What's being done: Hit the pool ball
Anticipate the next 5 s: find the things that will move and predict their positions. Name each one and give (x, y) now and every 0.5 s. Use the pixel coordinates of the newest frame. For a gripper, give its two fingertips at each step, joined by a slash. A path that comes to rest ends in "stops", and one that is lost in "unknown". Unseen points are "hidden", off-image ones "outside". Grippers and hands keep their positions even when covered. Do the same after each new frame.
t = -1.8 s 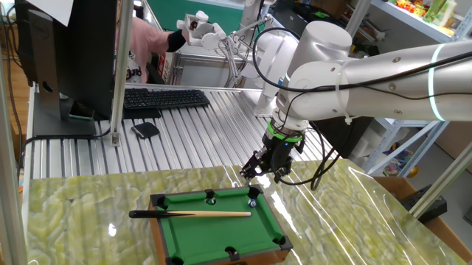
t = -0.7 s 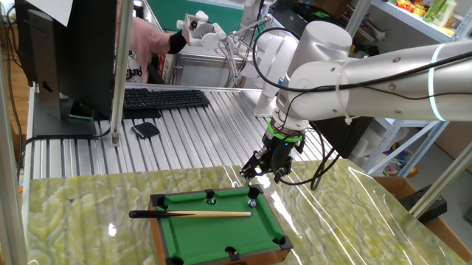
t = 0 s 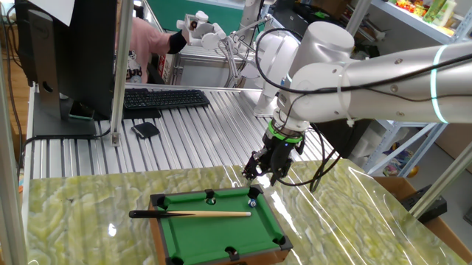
gripper: (247, 186)/(270, 186) (255, 188)/(261, 189) (257, 189)/(257, 189) (251, 190)/(251, 190) (241, 196)/(241, 196) (230, 204)/(230, 204) (223, 208)/(223, 208) (215, 209)/(215, 209) stops

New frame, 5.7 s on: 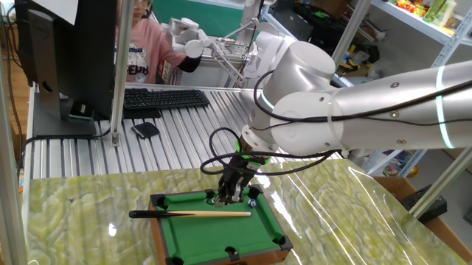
gripper: (216, 207)/(216, 207) (216, 207)/(216, 207) (216, 207)/(216, 207) (216, 207)/(216, 207) (216, 207)/(216, 207) (213, 210)/(213, 210) (203, 203)/(203, 203) (194, 194)/(194, 199) (188, 194)/(187, 199) (187, 191)/(186, 196) (183, 187)/(182, 192)

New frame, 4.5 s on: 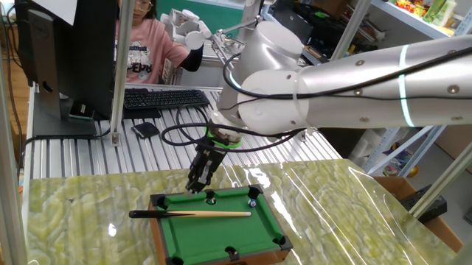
gripper: (187, 191)/(186, 196) (183, 187)/(182, 192) (184, 188)/(183, 193) (183, 182)/(182, 187) (179, 177)/(178, 182) stops

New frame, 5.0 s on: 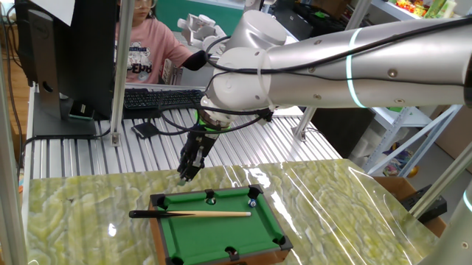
gripper: (179, 175)/(179, 185) (179, 174)/(179, 185) (178, 177)/(179, 182) (179, 177)/(179, 183) (178, 177)/(179, 182) (175, 175)/(176, 184) (169, 176)/(169, 187) (161, 181)/(161, 192) (156, 193)/(155, 198) (150, 193)/(149, 205) (146, 196)/(145, 208)

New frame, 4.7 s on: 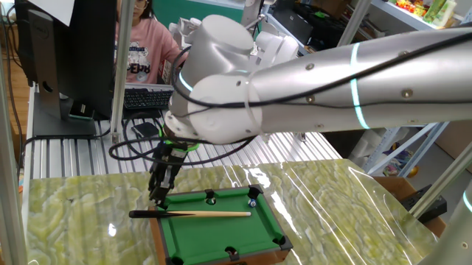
gripper: (150, 194)/(149, 206) (146, 197)/(145, 209) (145, 198)/(145, 210) (146, 199)/(145, 210) (145, 201)/(145, 212) (144, 204)/(143, 216) (144, 205)/(144, 217) (147, 210)/(147, 222) (147, 211)/(146, 223) (146, 212)/(146, 224) (145, 215)/(145, 220)

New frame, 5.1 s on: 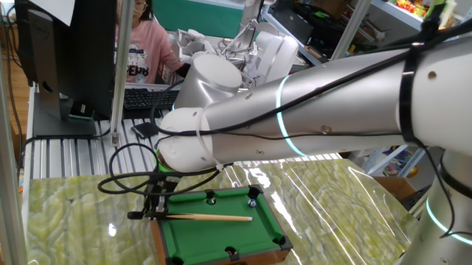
wooden pool cue with black handle: (190, 216) (188, 214) (186, 211) (185, 208) (186, 209) (187, 209) (188, 209) (190, 210) (192, 208) stops
gripper: (145, 215)/(145, 220) (143, 215)/(144, 220) (143, 214)/(144, 219) (142, 214)/(143, 219) (146, 214)/(148, 219) (147, 215)/(150, 220) (149, 216)/(152, 221) (150, 217)/(153, 221) (152, 216)/(154, 221) (155, 214)/(157, 218) (155, 214)/(157, 218)

